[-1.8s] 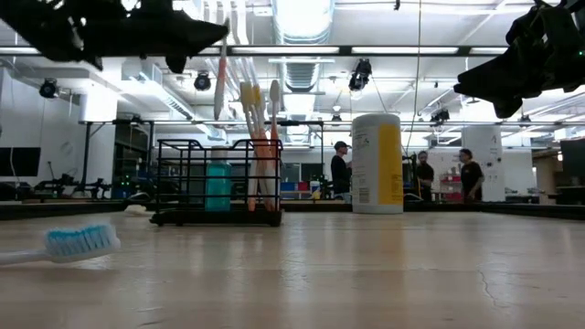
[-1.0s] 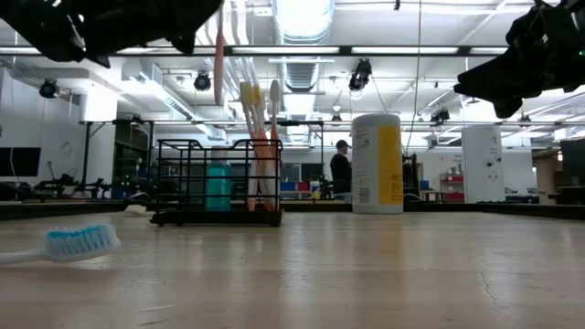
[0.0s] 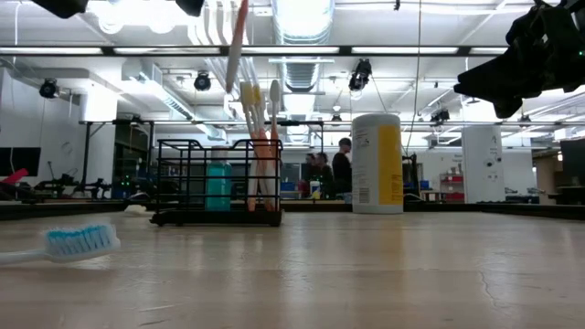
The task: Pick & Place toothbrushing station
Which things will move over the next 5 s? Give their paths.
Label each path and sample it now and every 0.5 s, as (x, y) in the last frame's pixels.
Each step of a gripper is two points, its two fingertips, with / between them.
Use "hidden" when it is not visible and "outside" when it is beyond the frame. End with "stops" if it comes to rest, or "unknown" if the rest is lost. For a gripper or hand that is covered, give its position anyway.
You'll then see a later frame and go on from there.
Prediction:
orange and white toothbrush: (237, 42) (273, 58) (280, 77) (284, 97) (284, 115) (282, 118) (274, 148) stops
robot's left gripper: outside outside (284, 23)/(285, 23) (286, 45)/(286, 44) (287, 68)/(287, 67) (281, 64)/(284, 60) (272, 67)/(276, 62) (250, 16)/(252, 11) (192, 51)/(198, 46) (148, 90)/(157, 86) (136, 115)/(147, 115)

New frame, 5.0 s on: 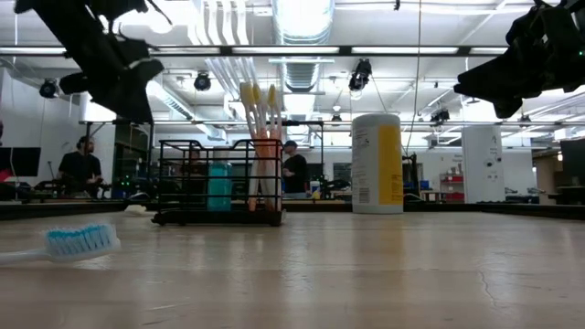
robot's left gripper: (136, 115)/(147, 115) (139, 153)/(150, 153) (135, 173)/(144, 174) (125, 197)/(135, 199) (129, 203)/(132, 203) (137, 199)/(138, 199) (157, 171)/(162, 172) (168, 187)/(179, 189) (165, 202)/(175, 204) (169, 204)/(170, 204) (156, 201)/(157, 201)

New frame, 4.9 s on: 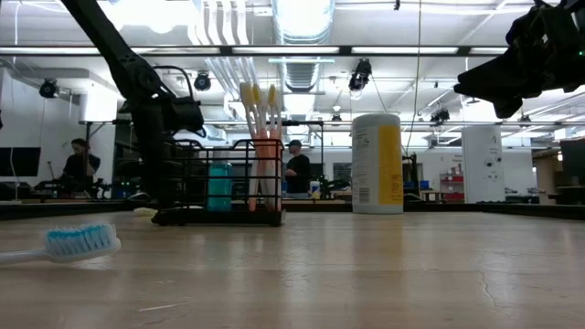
orange and white toothbrush: (165, 212) (150, 213) (144, 213) (143, 213) (144, 213) (147, 213) (149, 213) (143, 206) (135, 149) (142, 94) (175, 81)
robot's left gripper: (163, 203)/(163, 203) (135, 191)/(135, 191) (129, 174)/(130, 174) (153, 157)/(163, 155) (154, 184)/(165, 184) (156, 202)/(166, 203) (162, 206)/(164, 206) (164, 196)/(166, 197) (162, 143)/(164, 143) (175, 78)/(175, 77) (220, 41)/(220, 39)

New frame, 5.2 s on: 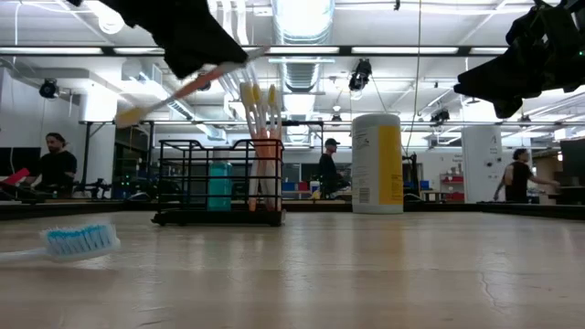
orange and white toothbrush: (193, 87) (200, 137) (207, 187) (209, 205) (210, 227) stops
robot's left gripper: (240, 59)/(240, 57) (257, 141)/(258, 140) (257, 175)/(257, 174) (255, 175)/(255, 174) (252, 73)/(252, 68) (204, 37)/(202, 25) (153, 115)/(139, 105) (150, 129)/(135, 122) (156, 167)/(137, 168) (146, 217)/(128, 221) (135, 226)/(116, 231)

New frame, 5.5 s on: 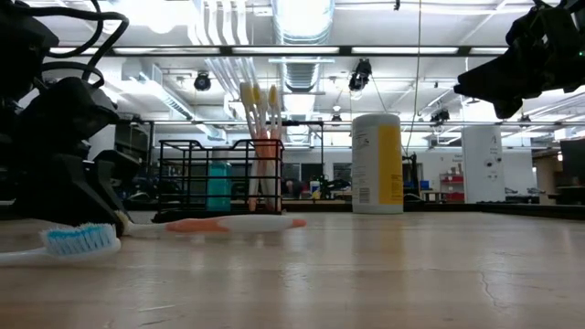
orange and white toothbrush: (207, 225) (195, 220) (169, 158) (142, 97) (163, 32) (186, 58) (236, 42) (297, 10) hidden hidden hidden
robot's left gripper: (122, 234)/(119, 235) (119, 214)/(116, 214) (109, 121)/(107, 120) (83, 54)/(80, 52) outside (138, 16)/(136, 15) (176, 9)/(173, 8) outside outside outside outside

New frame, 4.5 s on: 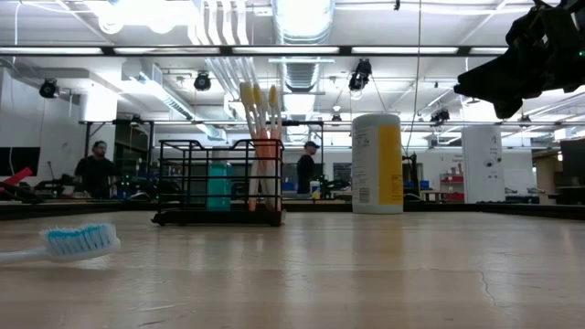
robot's left gripper: outside outside outside outside outside outside outside (218, 2)/outside stops
robot's right gripper: (457, 83)/(454, 91) (457, 84)/(453, 91) (454, 50)/(450, 58) (454, 6)/(449, 23) outside/(388, 14) outside outside outside outside stops

